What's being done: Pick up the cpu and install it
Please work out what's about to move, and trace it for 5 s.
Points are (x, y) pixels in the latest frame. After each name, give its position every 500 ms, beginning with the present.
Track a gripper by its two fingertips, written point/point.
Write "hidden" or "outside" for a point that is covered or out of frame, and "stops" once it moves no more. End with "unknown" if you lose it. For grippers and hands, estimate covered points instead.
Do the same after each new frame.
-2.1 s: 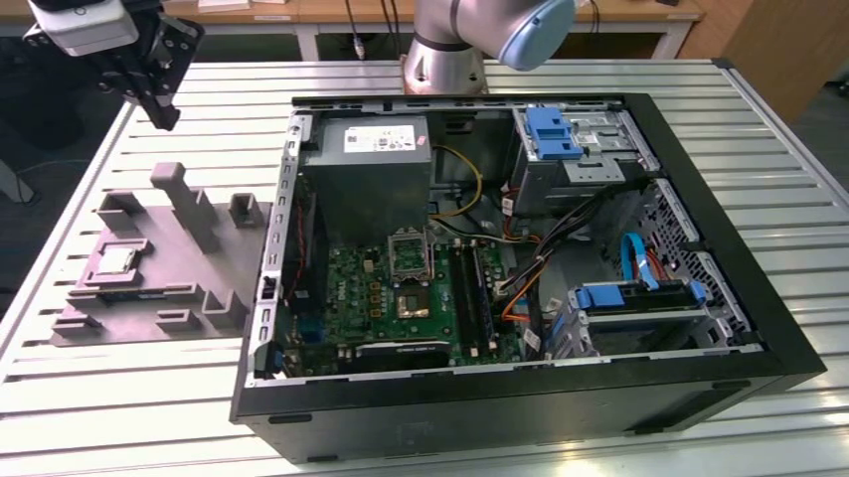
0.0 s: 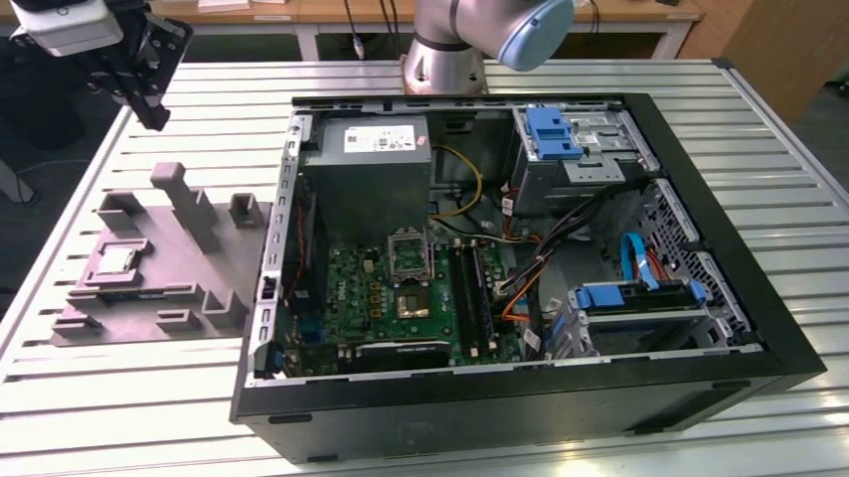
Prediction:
gripper: (158, 131)/(157, 131) (155, 131)/(154, 131) (152, 132)/(151, 132) (150, 132)/(149, 132) (149, 132)/(149, 132) (146, 132)/(145, 132) (144, 132)/(143, 132) (141, 132)/(140, 132) (139, 132)/(138, 132) stops

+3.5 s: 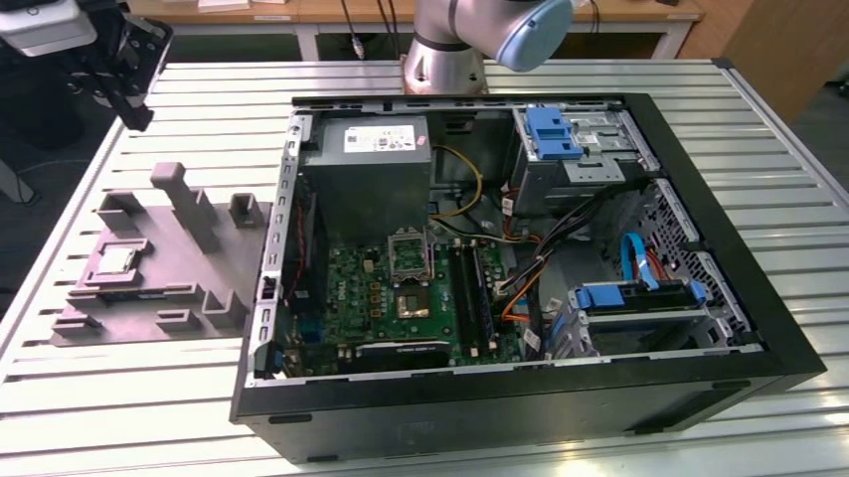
gripper: (141, 132)/(140, 132) (139, 132)/(138, 132) (137, 132)/(136, 132) (134, 133)/(133, 133) (132, 133)/(132, 133) (128, 133)/(127, 133) (126, 133)/(125, 133) (123, 133)/(123, 133) stops

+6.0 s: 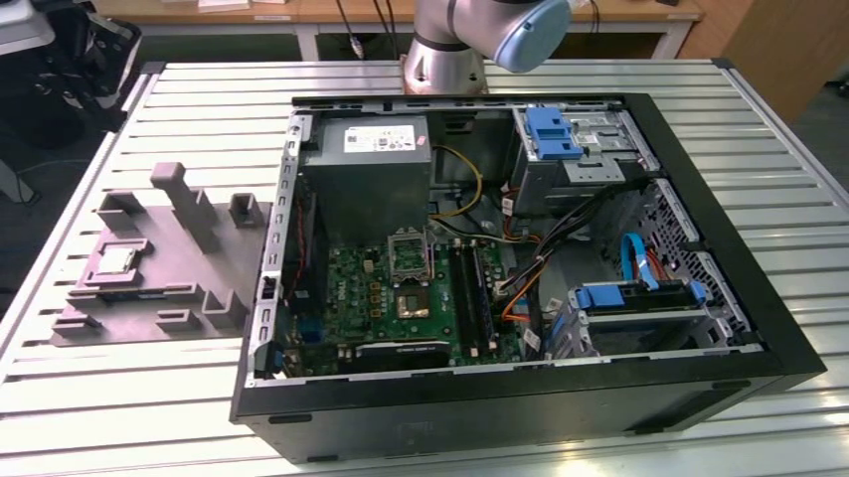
gripper: (114, 134)/(113, 134) (113, 134)/(112, 134) (110, 134)/(109, 134) (107, 134)/(106, 134) (102, 135)/(102, 135) (96, 135)/(95, 135) (90, 136)/(89, 136) (84, 136)/(84, 136) (78, 137)/(77, 137) (74, 139)/(73, 139) (69, 142)/(69, 142)

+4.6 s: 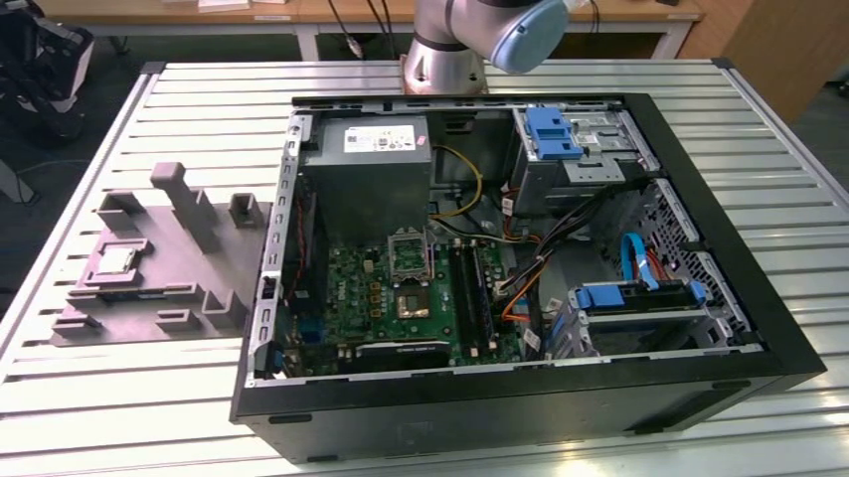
gripper: (73, 139)/(72, 139) (68, 142)/(67, 142) (58, 143)/(58, 143) (49, 144)/(49, 144) (40, 145)/(39, 145) (30, 145)/(30, 145) (23, 146)/(22, 146) (16, 146)/(15, 146) (9, 147)/(8, 147) stops

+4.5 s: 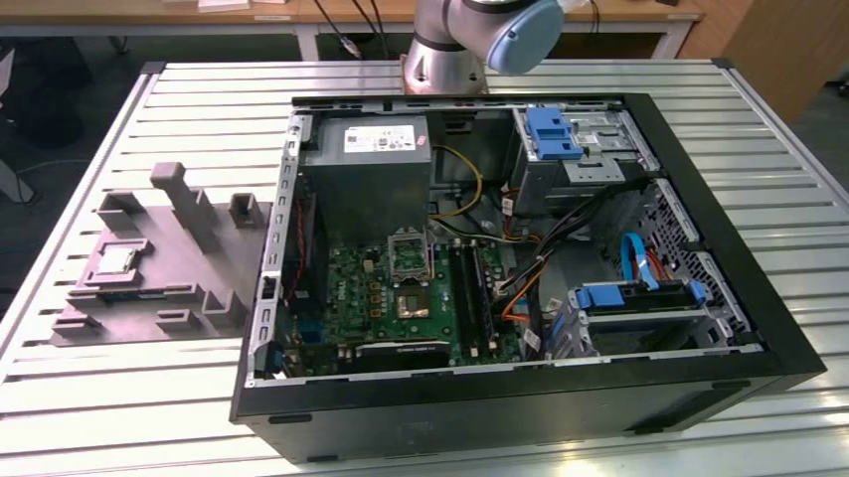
gripper: (4, 147)/(4, 147) (2, 147)/(2, 147) (2, 147)/(1, 147) (5, 147)/outside (15, 147)/outside (23, 146)/outside (28, 144)/outside stops

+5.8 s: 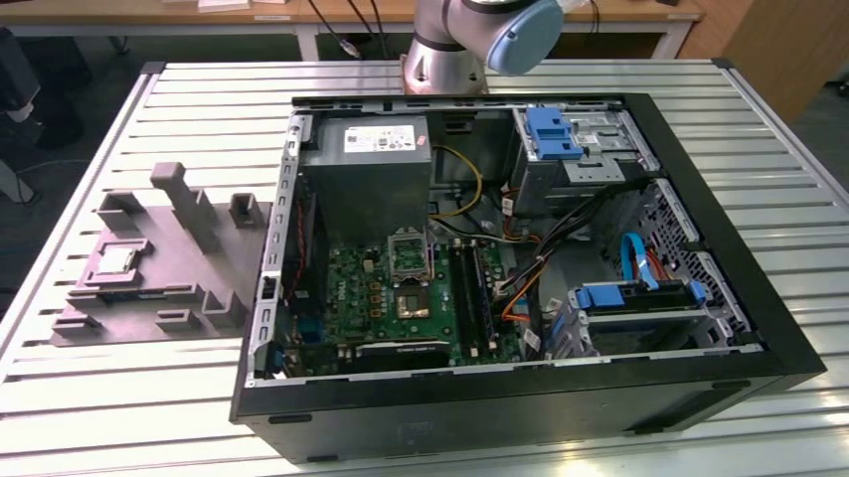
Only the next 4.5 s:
gripper: (32, 149)/outside (33, 150)/outside (34, 151)/outside (35, 152)/outside (37, 154)/outside (38, 155)/outside (41, 158)/outside (42, 159)/outside (43, 161)/outside (47, 165)/outside

